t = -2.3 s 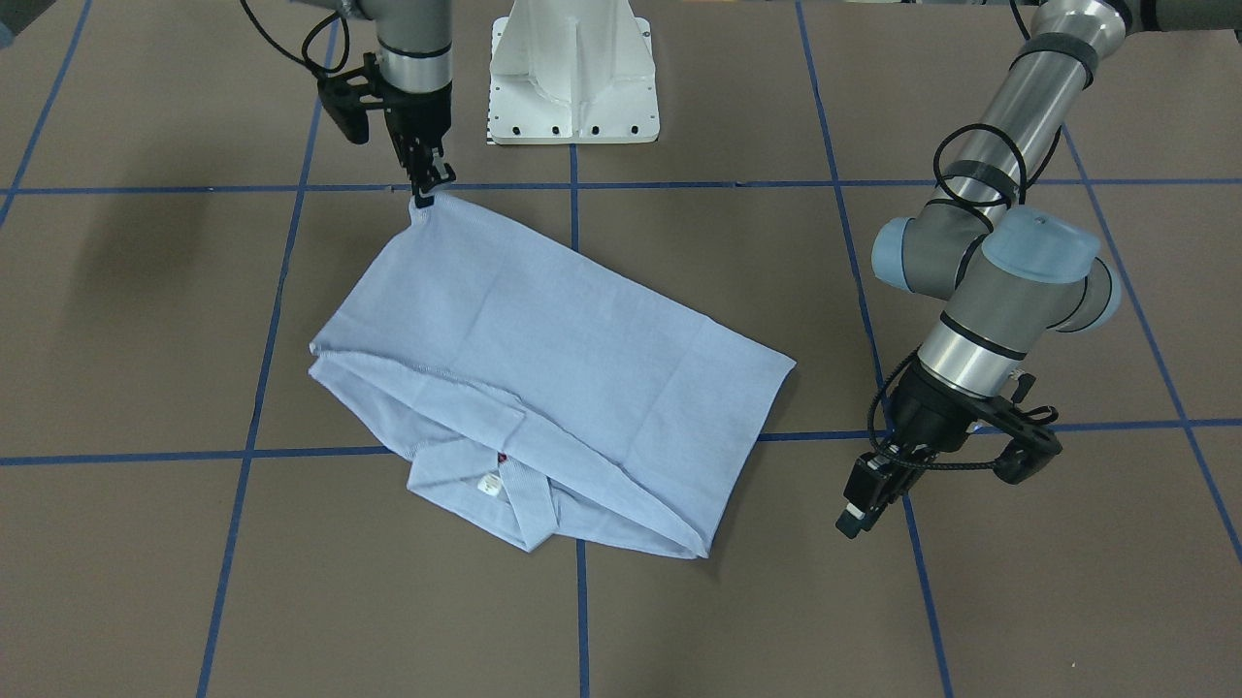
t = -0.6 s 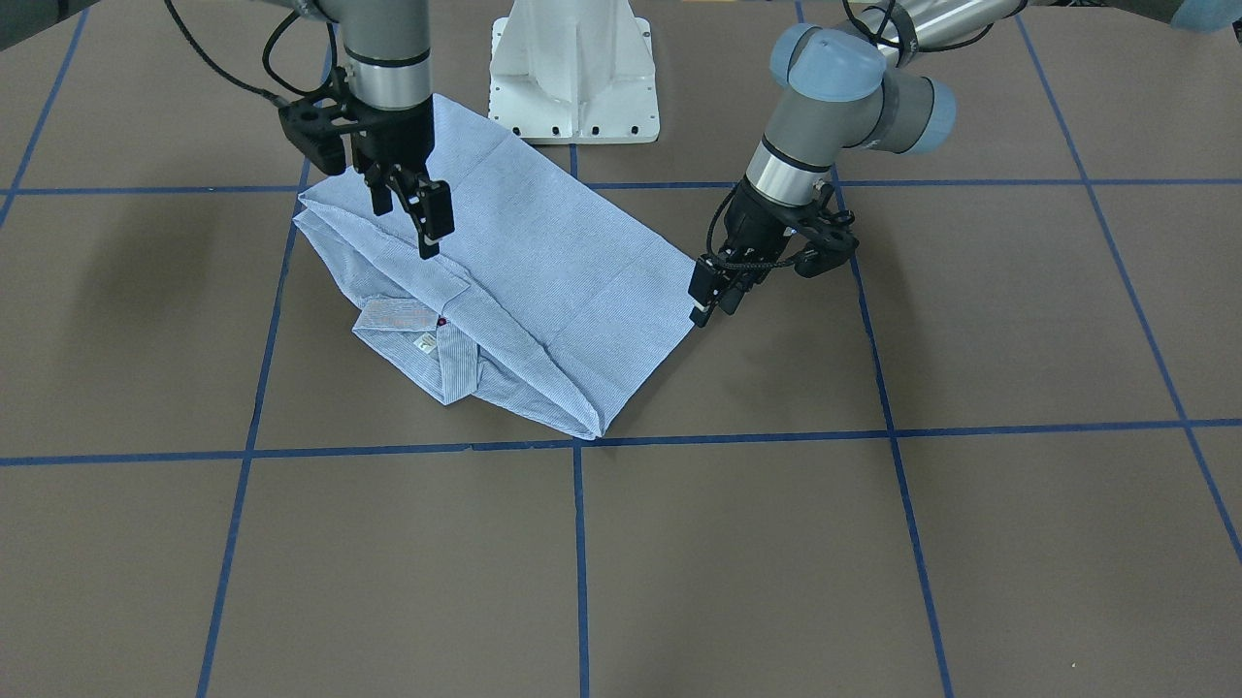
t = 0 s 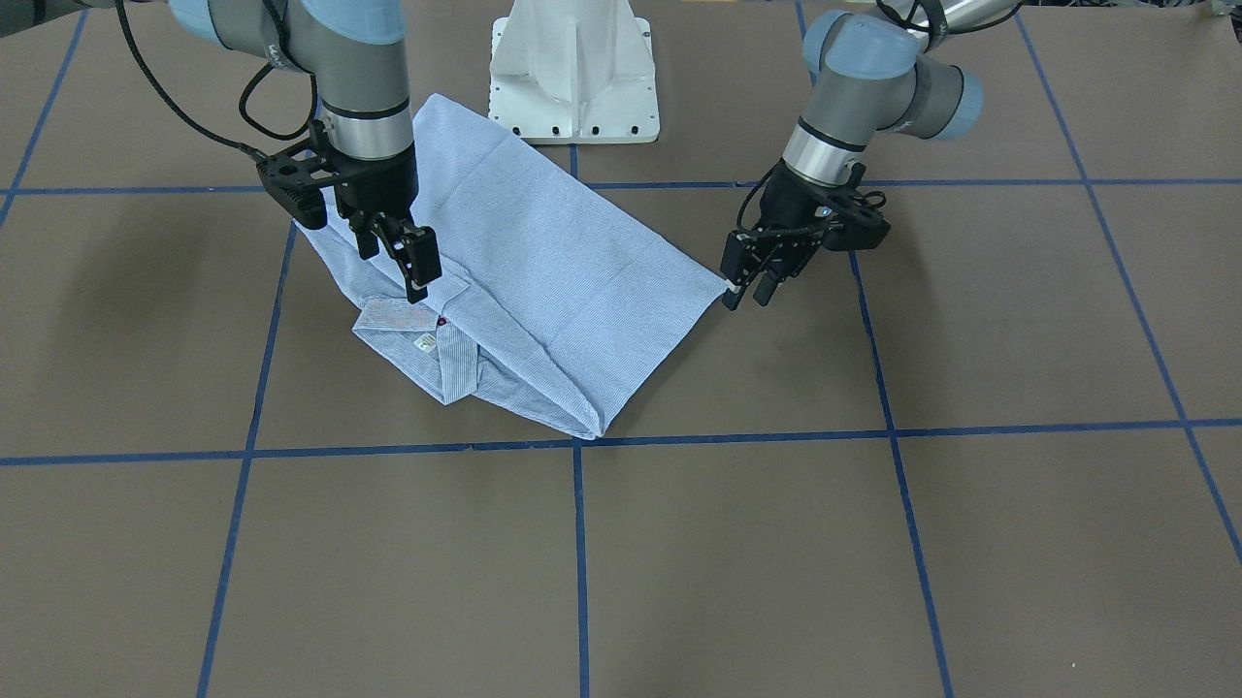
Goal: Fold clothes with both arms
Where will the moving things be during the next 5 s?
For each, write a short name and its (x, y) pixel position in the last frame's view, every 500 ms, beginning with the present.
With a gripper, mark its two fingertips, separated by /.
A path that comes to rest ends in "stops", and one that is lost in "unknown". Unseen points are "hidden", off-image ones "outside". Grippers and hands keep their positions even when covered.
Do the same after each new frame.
light blue striped shirt: (508, 273) (508, 273) (508, 273) (508, 273) (508, 273) (508, 273) (508, 273) (509, 274) (513, 275) (524, 284) (566, 332)
robot's left gripper: (760, 301)/(731, 302) (743, 281)/(713, 272) (735, 296)/(705, 284) (734, 302)/(704, 290) (732, 301)/(702, 290) (734, 302)/(705, 292) (733, 302)/(705, 292) (732, 301)/(705, 291) (725, 296)/(707, 289) (732, 296)/(731, 296) (764, 379)/(763, 379)

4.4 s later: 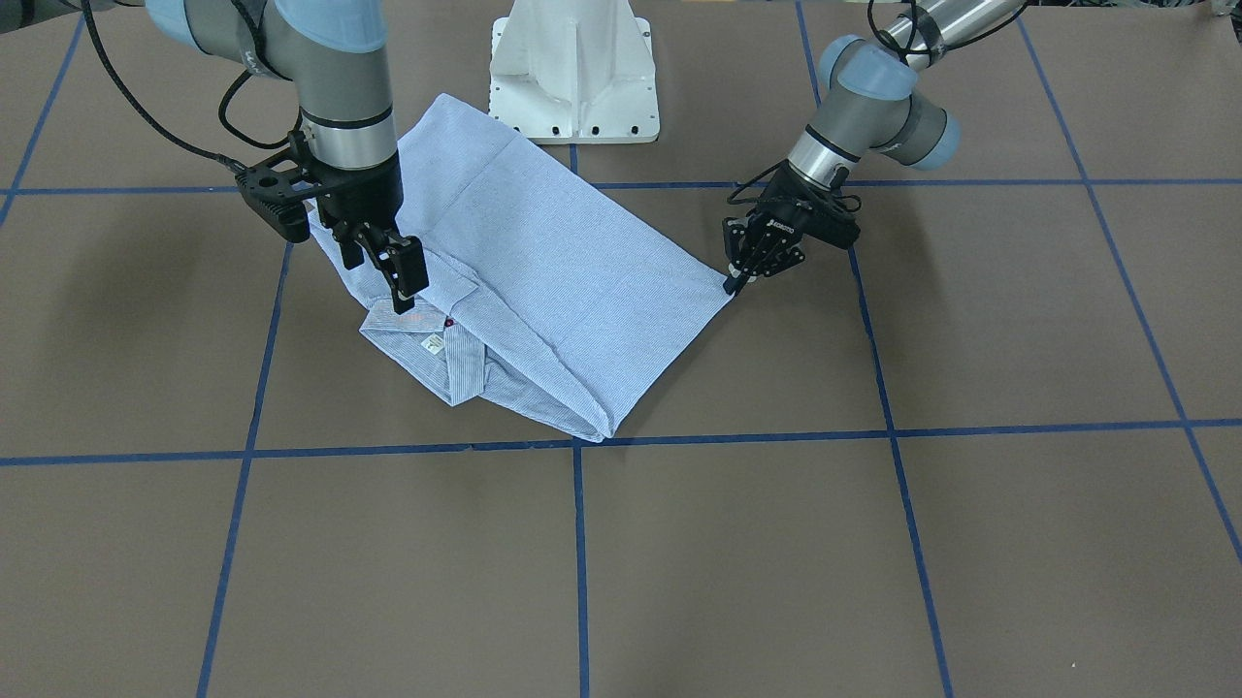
light blue striped shirt: (516, 275) (558, 323) (596, 366) (621, 396) stops
robot's left gripper: (727, 294)/(726, 294) (761, 352)/(760, 351) (780, 517)/(779, 516) (794, 558)/(765, 557) (834, 437)/(796, 427) (868, 349)/(833, 335) (873, 342)/(838, 328) (875, 340)/(839, 327) (874, 340)/(839, 326) (871, 335)/(836, 320) (869, 331)/(834, 317)
robot's right gripper: (404, 310)/(357, 269) (403, 310)/(356, 270) (402, 312)/(355, 271) (442, 319)/(394, 283) (510, 283)/(453, 261) (533, 243)/(468, 242) (533, 235)/(471, 240) (537, 234)/(477, 241) (538, 237)/(479, 244) (527, 240)/(467, 246) (483, 237)/(421, 243)

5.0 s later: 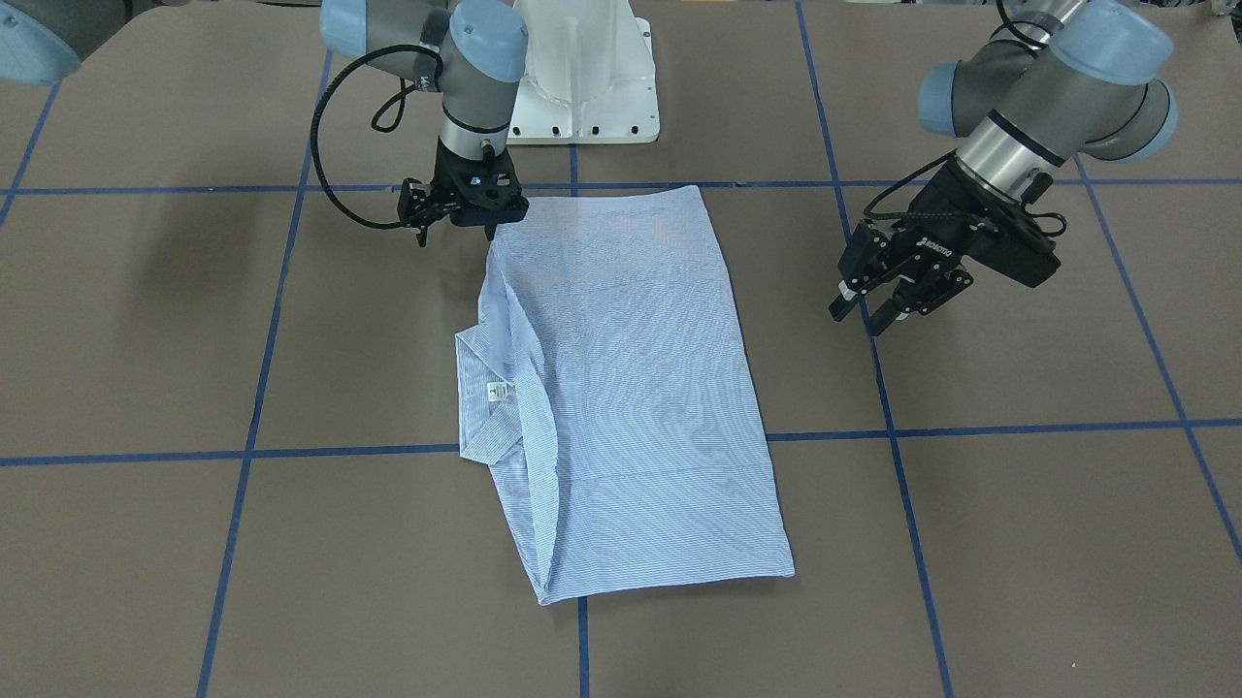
robot's left gripper: (869, 331)/(834, 317) (868, 330)/(833, 316) (868, 330)/(833, 315) (869, 324)/(834, 309) (871, 315)/(836, 299) stops
robot's right gripper: (485, 237)/(423, 243) (466, 234)/(402, 240) (514, 256)/(450, 262) (523, 295)/(459, 300) (480, 331)/(413, 336) (464, 323)/(392, 325) (508, 281)/(442, 263) (524, 245)/(480, 213) (518, 238)/(490, 202) stops

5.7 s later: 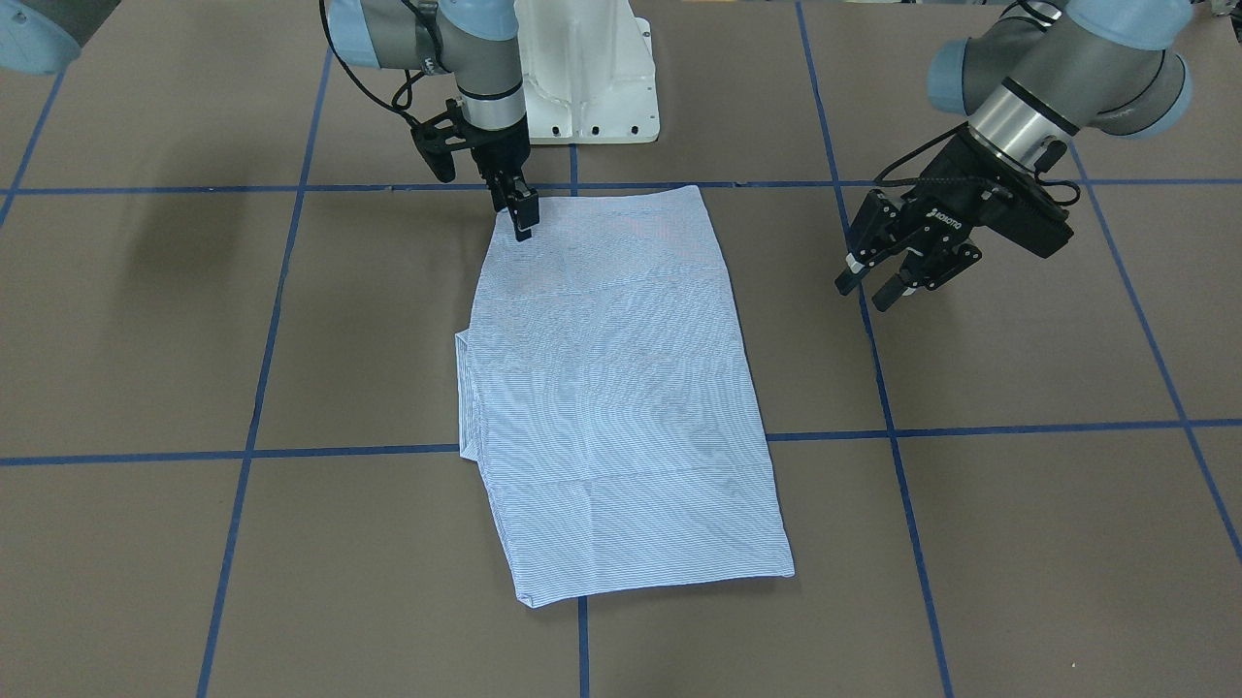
light blue striped shirt: (619, 399) (619, 398) (618, 395) (616, 389) (613, 382) (611, 378) stops
robot's left gripper: (875, 307)/(840, 291) (875, 307)/(840, 291) (877, 305)/(842, 289) (860, 287)/(830, 277) (762, 235)/(739, 233) (722, 203)/(702, 206) (699, 186)/(678, 191) (690, 179)/(669, 185) (698, 179)/(678, 187) (698, 180)/(682, 188) (692, 185)/(690, 187)
robot's right gripper: (524, 240)/(501, 210) (518, 237)/(505, 219) (514, 227)/(513, 226) (510, 210)/(510, 209) (512, 202)/(511, 201) stops

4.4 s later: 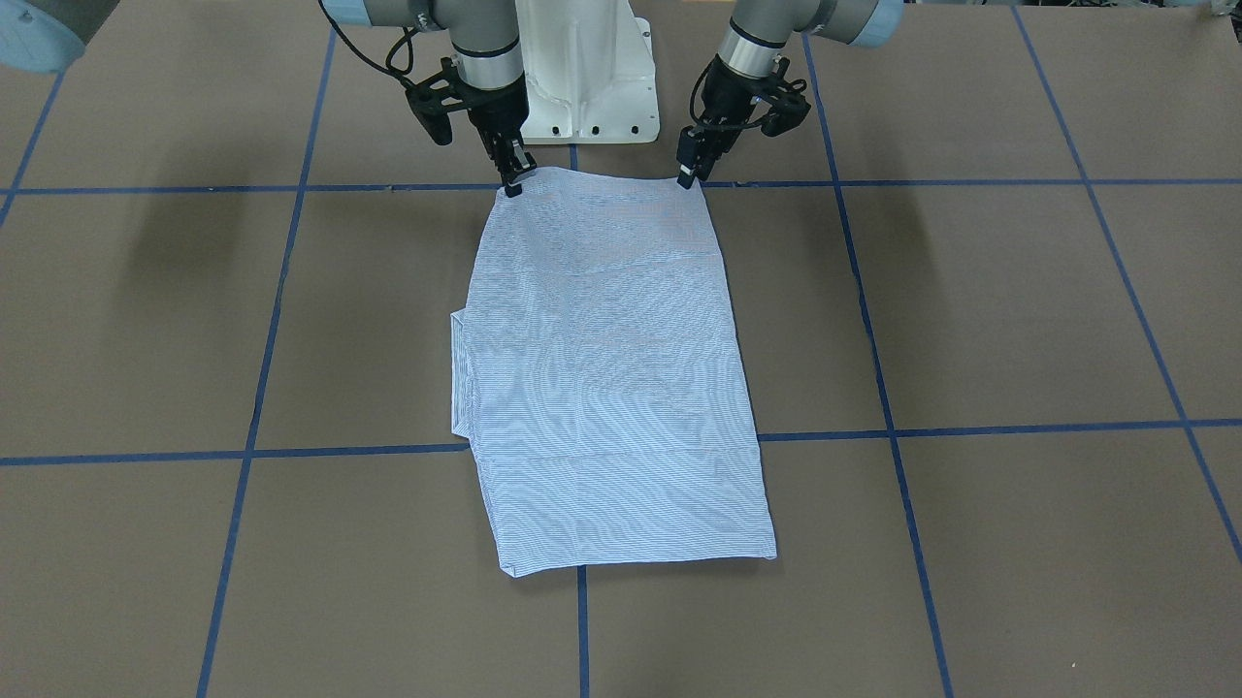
light blue striped shirt: (609, 376) (609, 373) (610, 373) (611, 382) (617, 411) (624, 452) (619, 476) (615, 499) (611, 516) stops
robot's left gripper: (699, 180)/(681, 188) (694, 186)/(689, 189) (687, 152)/(687, 152) (690, 183)/(690, 183) (717, 322)/(716, 322) (748, 439)/(748, 439) (761, 525)/(761, 525) (791, 559)/(774, 577) (834, 573)/(811, 592) (872, 509)/(848, 519) (890, 451)/(867, 456)
robot's right gripper: (513, 195)/(512, 194) (514, 195)/(513, 194) (512, 186)/(511, 185) (490, 227)/(489, 225) (507, 361)/(506, 359) (523, 458)/(522, 456) (516, 515)/(515, 513) (503, 590)/(485, 568) (508, 621)/(455, 563) (552, 583)/(494, 532) (570, 574)/(511, 526)

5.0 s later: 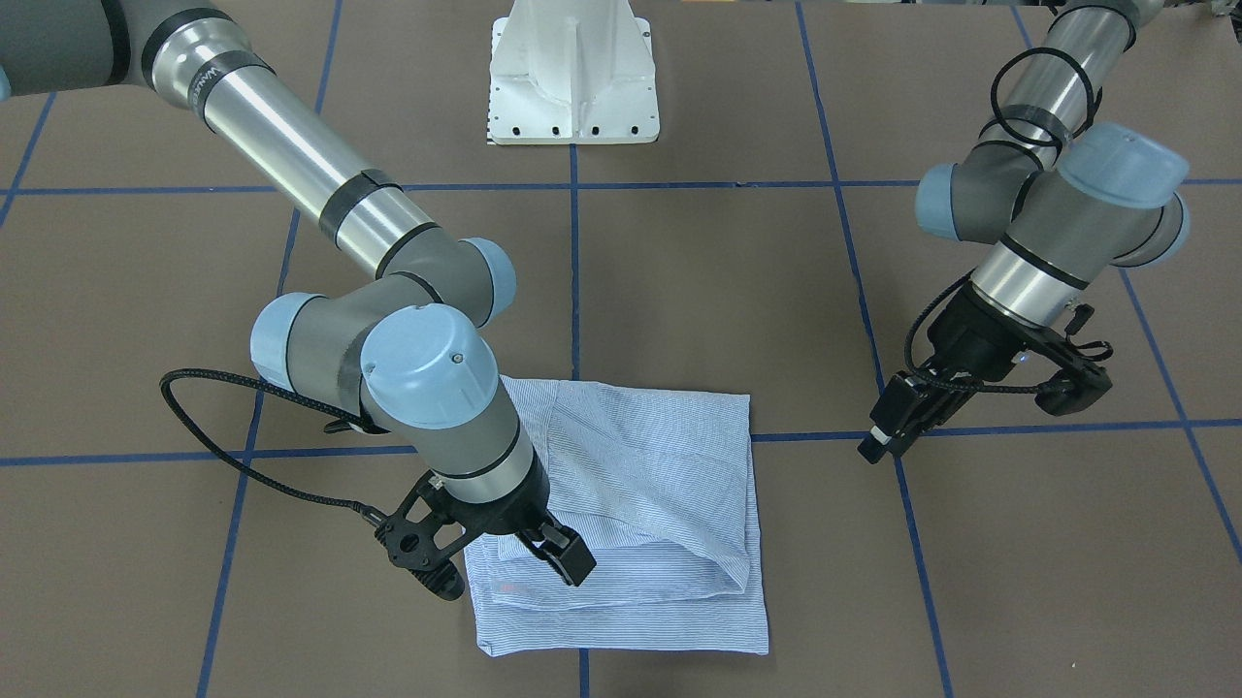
light blue striped shirt: (611, 516) (611, 516) (611, 516) (611, 516) (611, 516) (611, 516) (611, 518) (610, 521) (604, 531) (598, 541) (592, 551)
robot's left gripper: (890, 452)/(866, 457) (894, 427)/(871, 428) stops
robot's right gripper: (570, 574)/(511, 526) (536, 568)/(481, 525) (528, 553)/(485, 517) (516, 546)/(479, 512) (512, 539)/(478, 506) (518, 530)/(487, 500) (505, 520)/(505, 519) (490, 568)/(489, 567) (481, 619)/(481, 618) (484, 649)/(466, 629) (466, 664)/(403, 611)

